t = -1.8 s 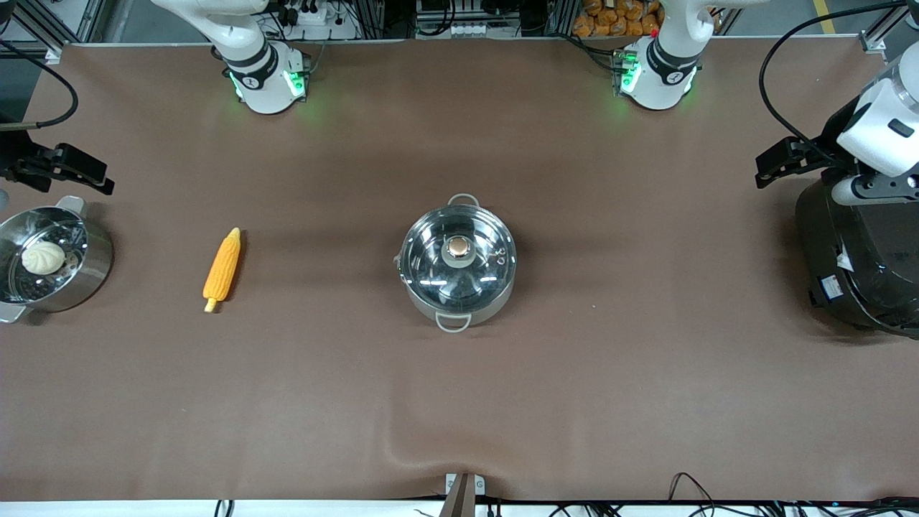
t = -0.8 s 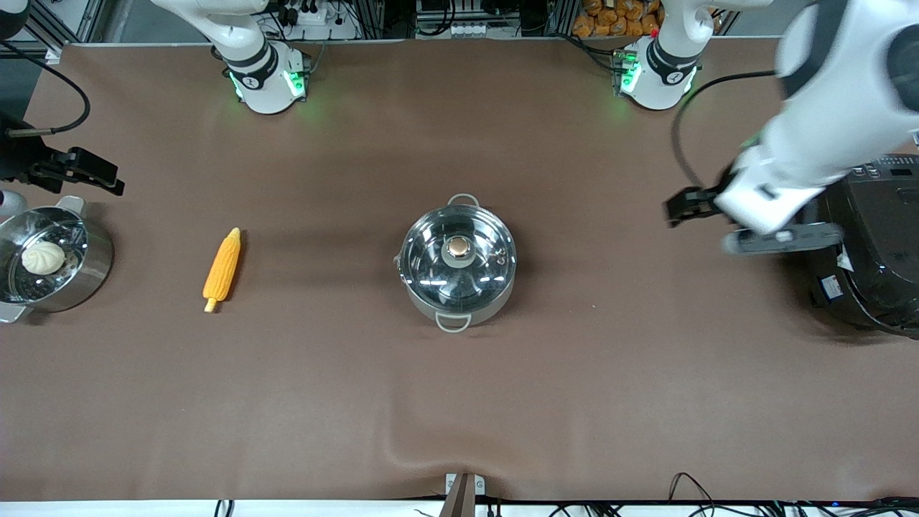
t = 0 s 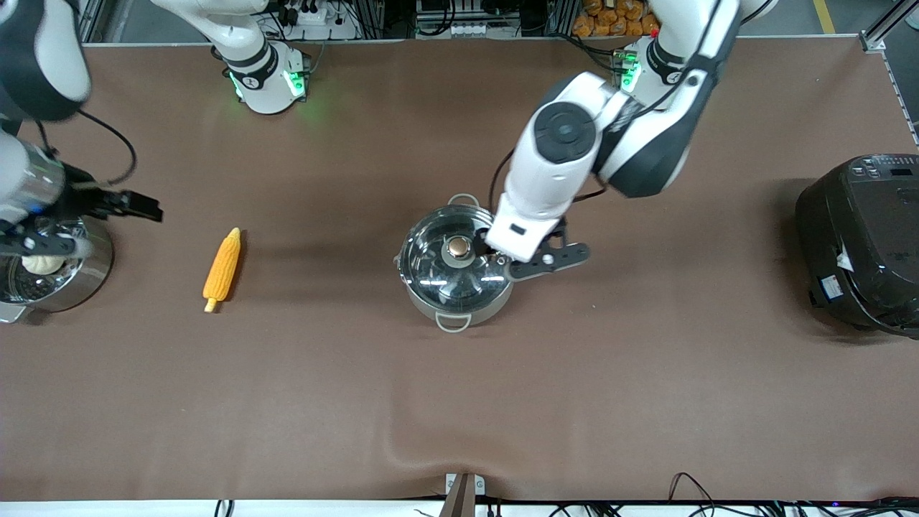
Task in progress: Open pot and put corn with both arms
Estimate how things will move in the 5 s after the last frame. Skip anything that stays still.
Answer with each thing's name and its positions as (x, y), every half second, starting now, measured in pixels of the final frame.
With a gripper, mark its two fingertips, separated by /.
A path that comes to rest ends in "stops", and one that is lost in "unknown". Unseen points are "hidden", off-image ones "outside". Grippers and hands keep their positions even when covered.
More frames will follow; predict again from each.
yellow corn cob: (223, 269) (223, 269) (223, 269) (223, 269) (223, 269) (223, 269) (223, 269) (224, 268) (245, 259) (323, 250) (356, 254)
glass pot lid with knob: (458, 257) (458, 257) (458, 257) (458, 257) (458, 257) (458, 257) (468, 253) (509, 249) (586, 261) (659, 267) (665, 271)
robot's left gripper: (488, 256)/(533, 244) (449, 264)/(492, 253) (440, 258)/(478, 249) (443, 257)/(474, 250) (445, 257)/(473, 251) (447, 257)/(469, 252) (451, 254)/(473, 249) (497, 247)/(521, 238) (581, 263)/(606, 257) (654, 271)/(678, 267) (667, 283)/(688, 280)
robot's right gripper: (110, 215)/(159, 217) (150, 235)/(194, 238) (162, 251)/(200, 257) (183, 262)/(218, 268) (194, 265)/(228, 270) (205, 263)/(238, 267) (217, 268)/(233, 270) (219, 268)/(233, 269) (242, 258)/(257, 260) (316, 252)/(333, 251) (371, 251)/(388, 247)

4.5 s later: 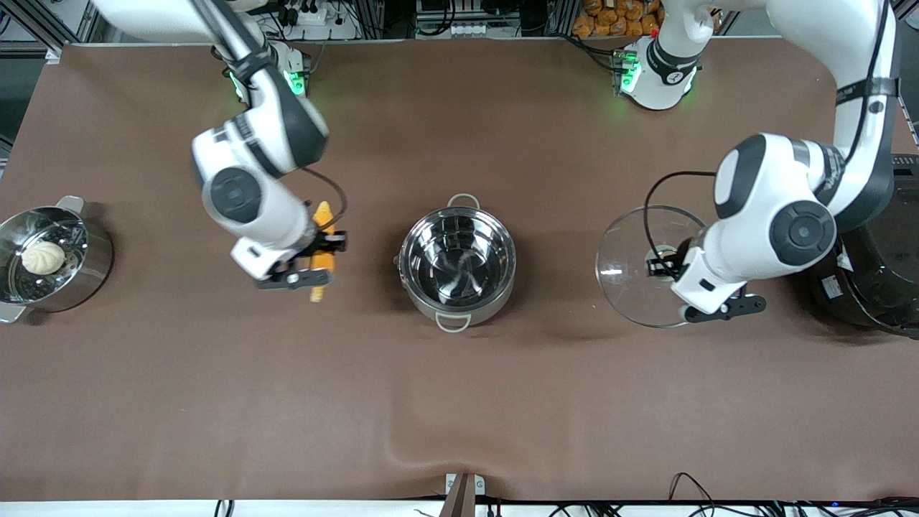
yellow corn cob: (322, 250) (355, 254) (389, 258) (422, 261) (435, 261) (449, 260) (455, 260) stops
glass pot lid with knob: (659, 267) (664, 271) (670, 275) (675, 279) stops
robot's left gripper: (653, 271)/(677, 267) (666, 283)/(687, 279) (675, 281)/(695, 278) (674, 280)/(694, 277) (674, 280)/(694, 277) (673, 285)/(708, 280) (702, 302)/(744, 295) (749, 277)/(801, 268) (751, 259)/(805, 250) (749, 251)/(804, 244) (753, 232)/(811, 225)
robot's right gripper: (314, 252)/(331, 251) (370, 251)/(387, 246) (397, 270)/(414, 267) (413, 269)/(431, 267) (425, 271)/(442, 270) (438, 264)/(454, 262) (443, 259)/(459, 258) (438, 256)/(468, 256) (428, 261)/(469, 262) (367, 282)/(412, 283) (268, 296)/(315, 294)

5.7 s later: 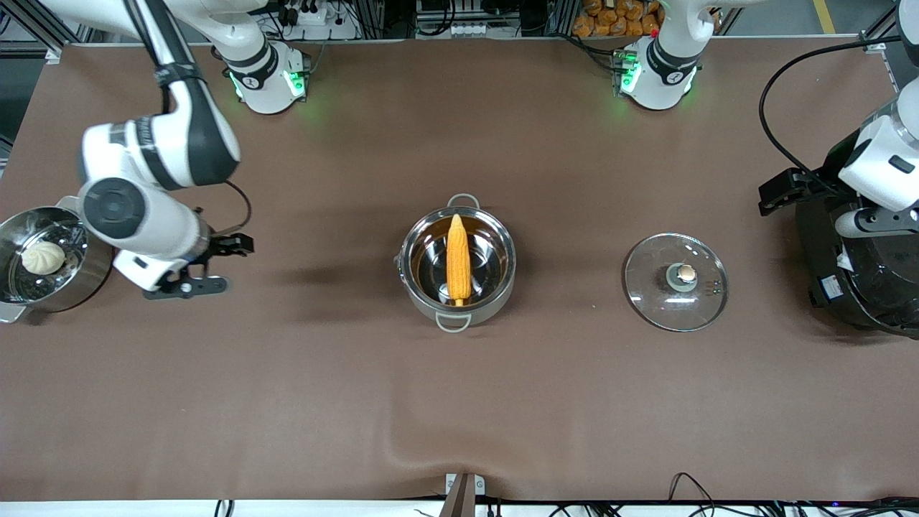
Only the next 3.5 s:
robot's left gripper: (764, 211)/(824, 207) (766, 194)/(827, 190) (768, 190)/(830, 186) (769, 190)/(831, 186) (769, 190)/(831, 186) (769, 190)/(831, 186) (769, 189)/(831, 185) (765, 184)/(826, 180)
robot's right gripper: (193, 256)/(241, 252) (131, 234)/(180, 230) (53, 213)/(112, 211) (18, 196)/(82, 195) stops

